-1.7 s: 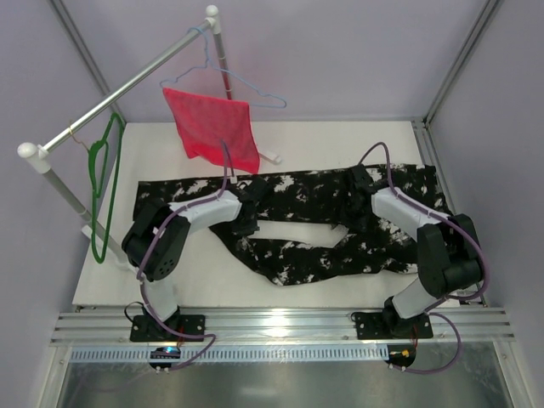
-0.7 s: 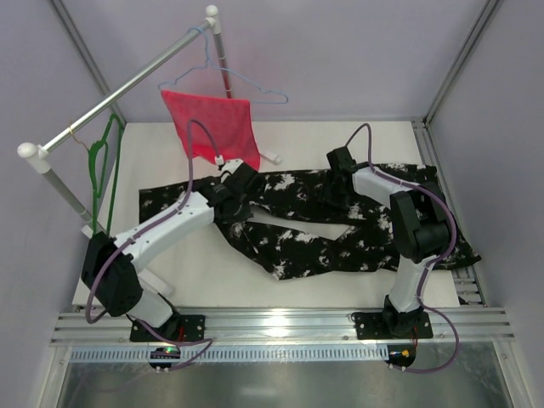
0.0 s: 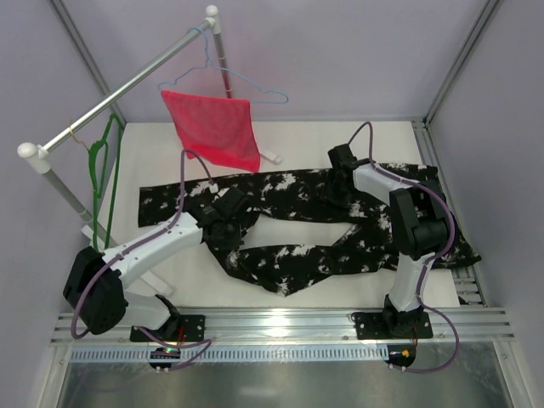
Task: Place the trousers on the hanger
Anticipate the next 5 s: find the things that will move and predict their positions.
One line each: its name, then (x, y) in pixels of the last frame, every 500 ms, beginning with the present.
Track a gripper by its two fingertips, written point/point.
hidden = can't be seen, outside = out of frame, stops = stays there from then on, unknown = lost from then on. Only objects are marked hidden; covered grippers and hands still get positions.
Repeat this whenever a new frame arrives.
robot's left gripper: (234, 247)/(235, 247) (247, 226)/(247, 226) (225, 233)/(235, 231) (239, 221)/(258, 222) (255, 224)/(271, 230) (254, 204)/(254, 204) (235, 210)/(235, 210) (224, 221)/(224, 221) (203, 231)/(203, 231) stops
robot's right gripper: (325, 204)/(337, 208) (328, 203)/(340, 207) (329, 204)/(342, 207) (303, 233)/(314, 233) (304, 230)/(315, 230) (300, 234)/(313, 233) (285, 230)/(299, 227) (284, 238)/(297, 235) (262, 240)/(273, 235) (267, 248)/(276, 242) (276, 250)/(276, 250)

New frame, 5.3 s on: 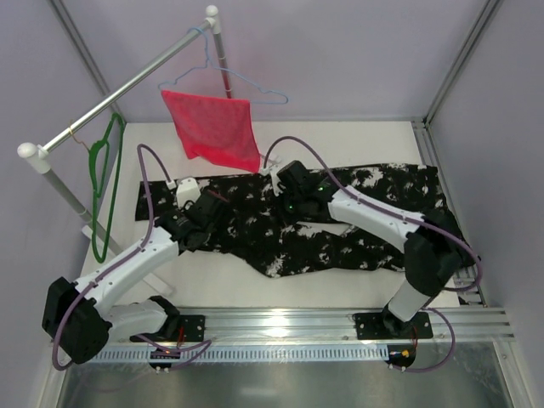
robot's left gripper: (197, 226)/(197, 226) (194, 218)/(197, 217) (197, 212)/(216, 203) (225, 216)/(245, 206) (237, 210)/(252, 203) (233, 162)/(233, 162) (229, 182)/(242, 177) (236, 196)/(251, 191) (240, 203)/(248, 201) (243, 182)/(243, 182) (203, 202)/(203, 202)
robot's right gripper: (281, 221)/(281, 221) (292, 222)/(292, 222) (281, 246)/(281, 246) (273, 261)/(273, 261) (274, 263)/(274, 263) (291, 220)/(291, 220) (292, 237)/(292, 237) (282, 263)/(282, 263) (280, 264)/(280, 264) (287, 241)/(287, 241) (293, 240)/(293, 240)

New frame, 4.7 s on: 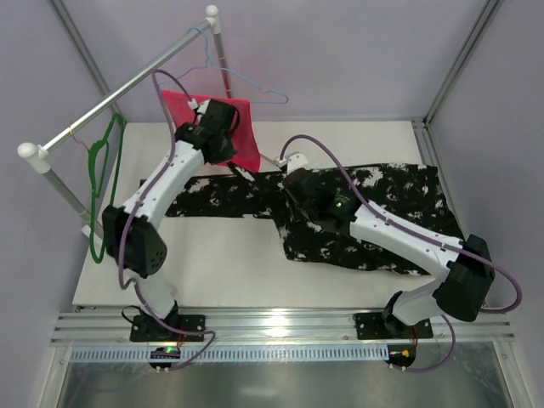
black and white patterned trousers: (340, 214) (334, 219) (329, 222) (328, 222) (327, 221) (326, 221) (322, 220) (317, 220) stops
robot's left gripper: (226, 158)/(226, 158) (194, 233)/(194, 233) (183, 239)/(183, 239) (180, 243)/(180, 243) (182, 243)/(182, 243) (181, 244)/(181, 244) (170, 241)/(170, 241) (160, 244)/(168, 239) (199, 227)/(217, 220) (238, 229)/(266, 229) (238, 229)/(266, 229)
robot's right gripper: (296, 205)/(296, 205) (285, 271)/(287, 270) (280, 269)/(289, 265) (319, 244)/(330, 248) (326, 240)/(337, 246) (335, 234)/(335, 234) (346, 222)/(346, 222) (343, 212)/(347, 217) (352, 204)/(369, 219) (393, 212)/(412, 237) (447, 233)/(451, 258)

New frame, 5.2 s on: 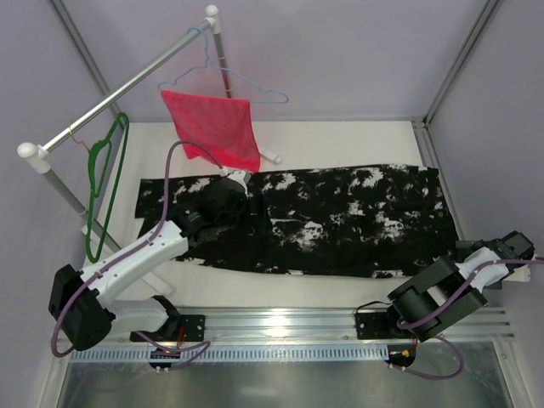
black and white patterned trousers: (314, 221) (314, 221) (316, 226) (318, 229) (318, 229) (318, 229) (324, 225) (325, 218) (325, 219) (327, 218) (331, 215)
green plastic hanger: (105, 182) (105, 182) (105, 182) (90, 185) (84, 189) (83, 195) (79, 206) (74, 200) (77, 193) (78, 187) (82, 187)
robot's left gripper: (243, 227)/(271, 227) (247, 218)/(274, 215) (201, 221)/(219, 208) (170, 258)/(181, 243) (175, 267)/(179, 257) (179, 259)/(179, 259) (173, 235)/(173, 235) (166, 212)/(166, 212) (200, 212)/(200, 212) (201, 199)/(201, 199) (181, 191)/(181, 191)
robot's right gripper: (455, 251)/(456, 275) (456, 266)/(456, 270) (475, 268)/(475, 268) (480, 266)/(480, 266) (478, 266)/(478, 266) (479, 258)/(479, 258) (491, 249)/(491, 249) (486, 223)/(486, 223) (481, 223)/(481, 223) (483, 224)/(483, 224) (491, 219)/(491, 219)

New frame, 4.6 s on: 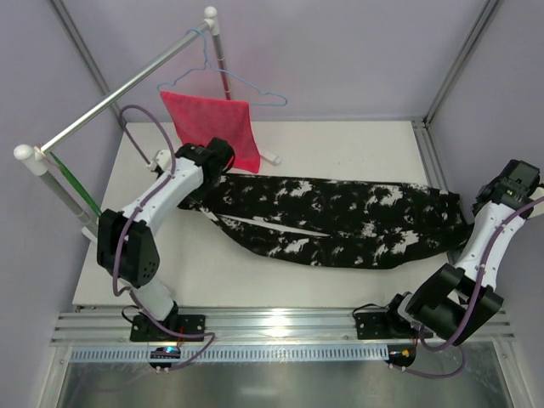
black and white patterned trousers: (328, 218) (332, 214) (335, 211) (335, 210) (333, 206) (333, 205) (330, 205) stops
green plastic hanger: (78, 186) (83, 187) (87, 187) (92, 183) (98, 176) (102, 173) (104, 177) (103, 177) (103, 178) (99, 178) (96, 178)
robot's left gripper: (191, 195)/(191, 195) (182, 187)/(182, 187) (184, 186)/(184, 186) (184, 186)/(184, 186) (186, 170)/(186, 170) (186, 171)/(186, 171) (181, 188)/(191, 172) (183, 197)/(200, 181) (209, 224)/(229, 212) (210, 224)/(230, 211) (213, 218)/(231, 204)
robot's right gripper: (485, 225)/(485, 225) (491, 219)/(491, 219) (491, 212)/(491, 212) (490, 209)/(490, 209) (486, 197)/(486, 197) (471, 189)/(471, 189) (448, 170)/(455, 185) (416, 187)/(426, 204) (398, 224)/(407, 240) (384, 225)/(394, 240) (380, 225)/(392, 240)

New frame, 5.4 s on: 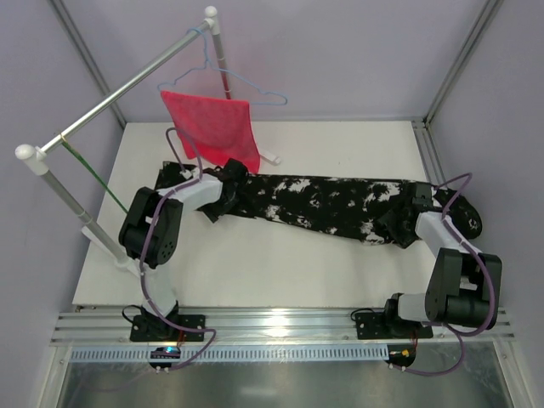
robot's left gripper: (213, 218)/(225, 207) (218, 211)/(218, 211) (203, 224)/(212, 218) (185, 215)/(199, 205) (175, 220)/(186, 209) (180, 214)/(187, 203) (180, 213)/(183, 207) (179, 209)/(179, 209) (170, 211)/(170, 211) (164, 221)/(170, 213) (187, 217)/(198, 206)
robot's right gripper: (381, 227)/(393, 242) (380, 223)/(393, 236) (358, 210)/(373, 221) (325, 182)/(339, 190) (321, 184)/(333, 190) (322, 184)/(335, 189) (326, 186)/(338, 191) (326, 185)/(338, 190) (326, 185)/(338, 191) (327, 186)/(340, 192) (350, 175)/(361, 184)

